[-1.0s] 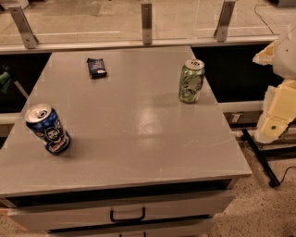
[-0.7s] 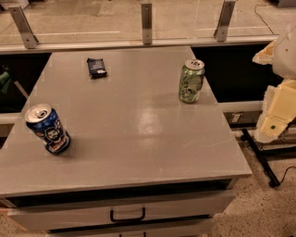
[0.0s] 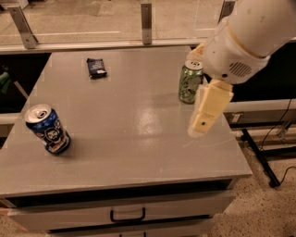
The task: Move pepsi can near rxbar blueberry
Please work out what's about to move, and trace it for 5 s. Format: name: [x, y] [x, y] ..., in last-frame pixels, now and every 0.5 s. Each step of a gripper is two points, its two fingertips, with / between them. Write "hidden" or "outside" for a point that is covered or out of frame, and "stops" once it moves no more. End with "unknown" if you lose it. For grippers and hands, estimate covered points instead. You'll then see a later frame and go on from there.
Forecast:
blue Pepsi can: [48, 129] [48, 129] [48, 129] [48, 129] [48, 129] [48, 129] [47, 130] [51, 125] [69, 106] [71, 104] [73, 99]
robot gripper with cream fingers: [193, 134]/[188, 57] [167, 136]/[163, 57] [147, 138]/[144, 62] [108, 148]/[112, 75] [71, 153]/[79, 82] [48, 161]/[58, 88] [35, 156]/[45, 101] [34, 140]/[43, 105] [51, 117]/[62, 86] [53, 116]/[63, 84] [55, 110]/[65, 78]

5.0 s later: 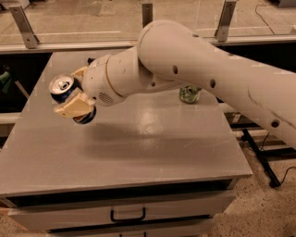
blue Pepsi can: [73, 99] [84, 78] [92, 60] [103, 58] [109, 60] [111, 61] [113, 62] stops
robot gripper with cream fingers: [55, 110]/[65, 78] [69, 86]/[78, 58] [79, 66]/[87, 42] [90, 63]/[99, 42] [96, 63]/[106, 44] [96, 67]/[108, 44] [92, 76]/[110, 43] [99, 75]/[125, 34] [121, 65]/[148, 14] [144, 51]/[175, 0] [147, 53]/[179, 0]

